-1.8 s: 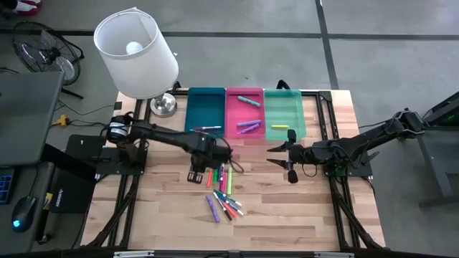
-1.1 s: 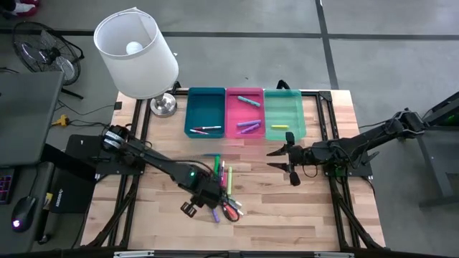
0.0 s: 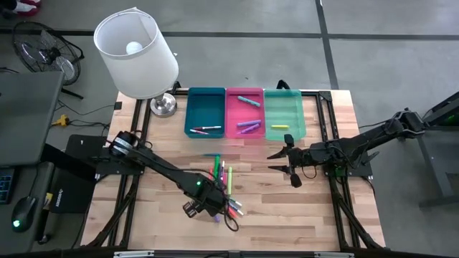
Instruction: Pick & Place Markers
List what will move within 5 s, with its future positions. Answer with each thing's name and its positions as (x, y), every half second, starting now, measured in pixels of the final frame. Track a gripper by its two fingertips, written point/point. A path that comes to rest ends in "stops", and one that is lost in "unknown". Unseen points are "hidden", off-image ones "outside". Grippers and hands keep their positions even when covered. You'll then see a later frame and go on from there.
purple highlighter: (212, 209) (214, 208) (214, 207) hidden hidden (248, 175) (255, 170) (261, 166) (262, 167) (263, 165) (261, 158)
robot's left gripper: (213, 199)/(205, 206) (211, 202)/(206, 206) (208, 203)/(206, 204) (224, 197)/(222, 199) (235, 185)/(233, 187) (243, 164)/(242, 166) (250, 158)/(249, 161) (255, 159)/(255, 162) (257, 160)/(257, 163) (257, 153)/(256, 164) (229, 140)/(228, 151)
robot's right gripper: (268, 167)/(267, 160) (268, 167)/(267, 160) (268, 167)/(267, 160) (268, 171)/(267, 163) (261, 177)/(260, 170) (260, 179)/(260, 172) (257, 171)/(257, 164) (258, 174)/(258, 165) (258, 171)/(258, 167) (258, 170)/(258, 167) (250, 162)/(250, 159)

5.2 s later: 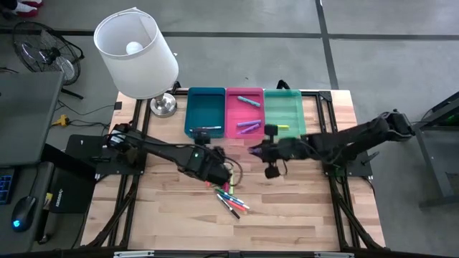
purple highlighter: (262, 150) hidden hidden hidden hidden hidden hidden (244, 118) (244, 118) hidden hidden
robot's left gripper: (207, 138)/(208, 148) (199, 146)/(200, 156) (202, 142)/(205, 151) (202, 147)/(205, 157) (202, 147)/(205, 157) (204, 152)/(206, 162) stops
robot's right gripper: (249, 151)/(249, 149) (253, 122)/(253, 120) (246, 113)/(246, 111) (243, 112)/(243, 109) (243, 116)/(242, 114) (247, 121)/(246, 119) (247, 122)/(246, 117) (248, 120)/(248, 115) (245, 120)/(244, 115) (237, 140)/(237, 135) (226, 152)/(225, 146)

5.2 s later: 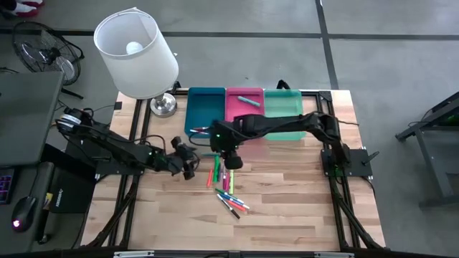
robot's right gripper: (221, 156)/(219, 150) (210, 159)/(209, 154) (209, 158)/(208, 153) (211, 158)/(210, 153) (222, 158)/(221, 156) (221, 158)/(221, 157) (222, 154)/(221, 153) (222, 151)/(222, 150) (236, 150)/(235, 149) (248, 146)/(248, 144) (264, 126)/(264, 125)

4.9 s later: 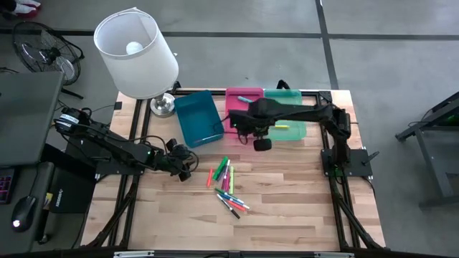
robot's left gripper: (192, 153)/(195, 162) (192, 154)/(195, 162) (192, 154)/(196, 162) (193, 153)/(197, 162) (193, 153)/(197, 162) (198, 154)/(202, 162) (207, 152)/(212, 161) (215, 159)/(221, 166) (214, 159)/(221, 165) stops
robot's right gripper: (261, 129)/(261, 128) (278, 115)/(278, 114) (290, 116)/(290, 115) (282, 123)/(282, 122) (282, 126)/(283, 123) (284, 122)/(286, 116) (277, 118)/(280, 112) (273, 128)/(275, 121) (271, 138)/(272, 131) (270, 143)/(271, 136) (270, 144)/(271, 137)

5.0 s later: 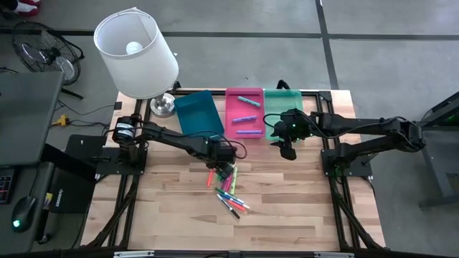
green highlighter: (220, 168) (220, 168) (220, 166) (220, 166) (219, 166) hidden hidden (265, 152) (268, 152) stops
robot's left gripper: (215, 162)/(222, 168) (217, 161)/(224, 168) (216, 163)/(223, 170) (218, 167)/(223, 172) (220, 171)/(221, 173) (227, 162)/(229, 164) (233, 148)/(234, 151) (257, 150)/(258, 153) (266, 152)/(267, 155) (270, 153)/(271, 156) (268, 151)/(270, 160)
robot's right gripper: (270, 144)/(271, 137) (271, 144)/(271, 137) (271, 145)/(271, 137) (271, 145)/(271, 138) (272, 146)/(273, 138) (271, 146)/(271, 139) (259, 149)/(258, 141) (270, 155)/(268, 146) (271, 161)/(268, 152) (270, 158)/(269, 155) (269, 157)/(268, 154)

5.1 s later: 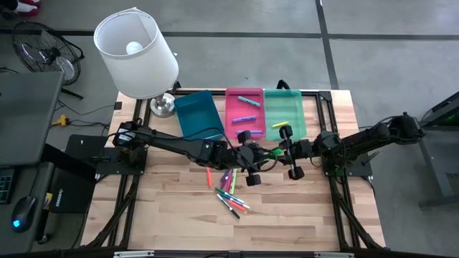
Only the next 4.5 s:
green highlighter: (271, 153) (266, 141) hidden hidden hidden hidden (244, 124) stops
robot's left gripper: (266, 151)/(268, 160) (223, 145)/(226, 153) (215, 150)/(218, 157) (209, 147)/(213, 154) (215, 143)/(216, 151) (217, 138)/(218, 145) (218, 139)/(219, 147) (217, 140)/(218, 147) (222, 146)/(224, 153) (233, 158)/(237, 163)
robot's right gripper: (268, 156)/(268, 153) (253, 145)/(253, 143) (247, 122)/(247, 119) (245, 115)/(245, 113) (247, 116)/(247, 114) (244, 123)/(244, 121) (243, 124)/(243, 117) (240, 124)/(243, 118) (255, 137)/(257, 129) (273, 147)/(275, 140)

